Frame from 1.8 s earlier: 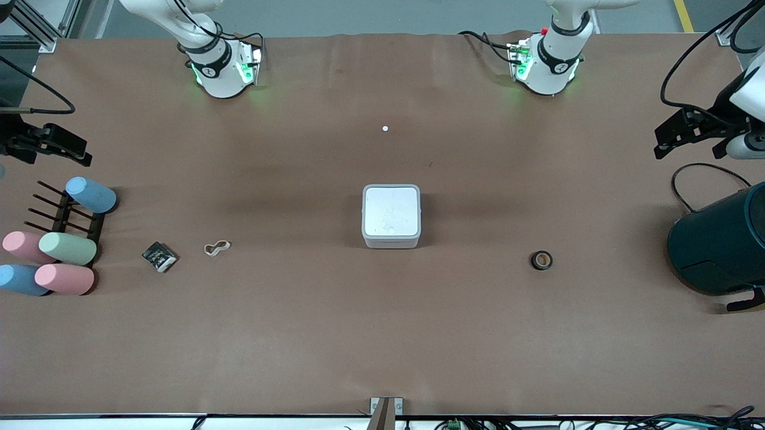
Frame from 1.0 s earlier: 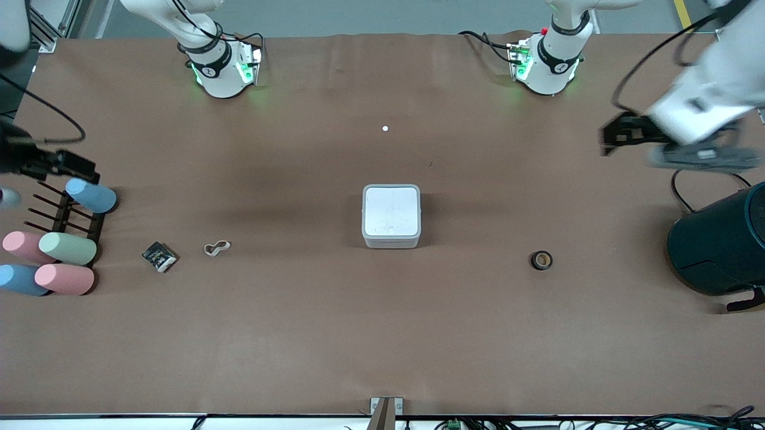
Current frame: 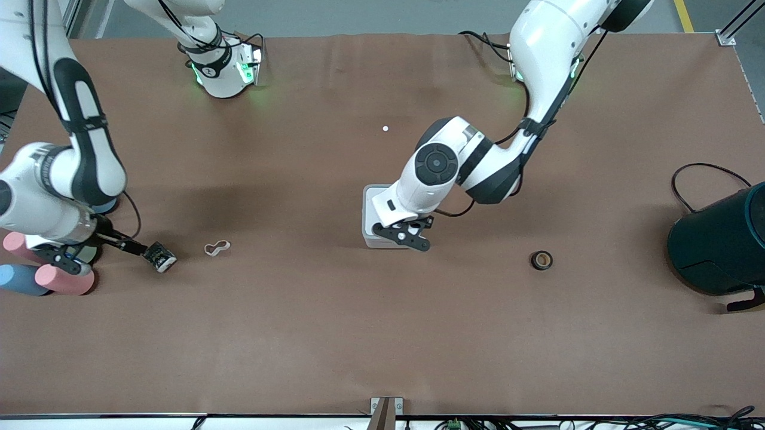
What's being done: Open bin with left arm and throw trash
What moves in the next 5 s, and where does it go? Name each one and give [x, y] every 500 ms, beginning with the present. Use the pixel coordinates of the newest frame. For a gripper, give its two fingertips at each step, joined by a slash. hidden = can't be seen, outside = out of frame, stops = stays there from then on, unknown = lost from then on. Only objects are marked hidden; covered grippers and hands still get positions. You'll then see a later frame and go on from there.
small black and white packet: [159, 257] [159, 257] [159, 257] [159, 257] [161, 258] [221, 246] [326, 226] [378, 220] stops
robot's left gripper: [399, 223]/[399, 223] [391, 225]/[391, 225] [416, 224]/[418, 224] [500, 248]/[514, 255] [544, 255]/[571, 275] [525, 248]/[552, 266] [526, 249]/[553, 267] [530, 254]/[546, 265] [514, 253]/[531, 263] [460, 235]/[479, 242] [430, 220]/[449, 226]
robot's right gripper: [117, 235]/[143, 250] [135, 242]/[158, 259] [142, 249]/[165, 266] [151, 251]/[172, 266] [159, 252]/[169, 261] [209, 247]/[210, 249] [328, 214]/[329, 216] [369, 222]/[372, 224] [379, 214]/[392, 221] [379, 205]/[403, 218] [369, 208]/[398, 225]

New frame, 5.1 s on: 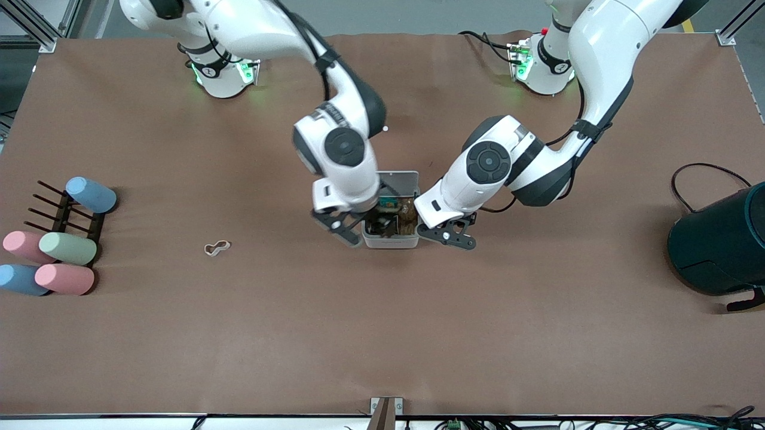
pale looped band: [216, 248] hidden hidden [216, 248] [216, 248] [217, 248] [223, 247] [274, 246] [333, 234] [385, 215] [393, 211]
robot's left gripper: [426, 218]/[444, 224] [408, 208]/[426, 213] [407, 212]/[425, 217] [405, 211]/[423, 216] [400, 210]/[427, 217] [411, 218]/[445, 225] [499, 232]/[540, 228] [585, 232]/[630, 228] [650, 181]/[701, 176] [661, 154]/[713, 150] [655, 145]/[706, 143]
robot's right gripper: [356, 215]/[383, 233] [269, 225]/[290, 253] [232, 237]/[247, 265] [215, 234]/[227, 261] [209, 235]/[219, 262] [210, 243]/[215, 259] [216, 249]/[217, 252] [267, 248]/[267, 250] [344, 240]/[344, 242] [375, 223]/[376, 225] [382, 218]/[385, 225]

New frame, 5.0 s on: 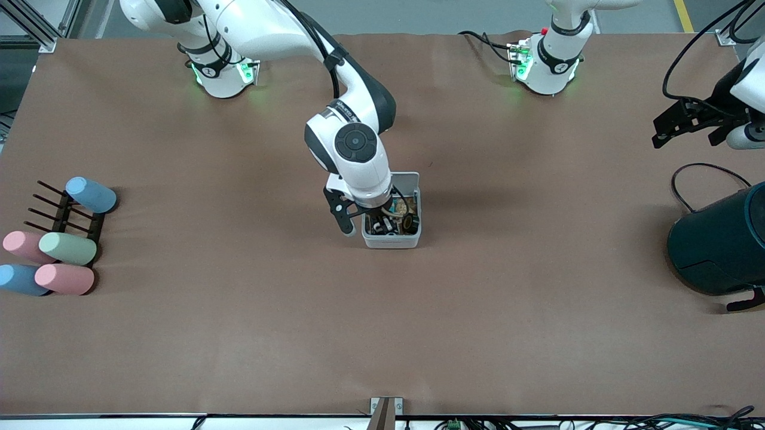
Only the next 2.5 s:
robot's right gripper: [381, 217]/[386, 226] [379, 215]/[386, 230] [330, 219]/[336, 237] [183, 208]/[194, 227] [64, 136]/[87, 145] [16, 117]/[65, 118]

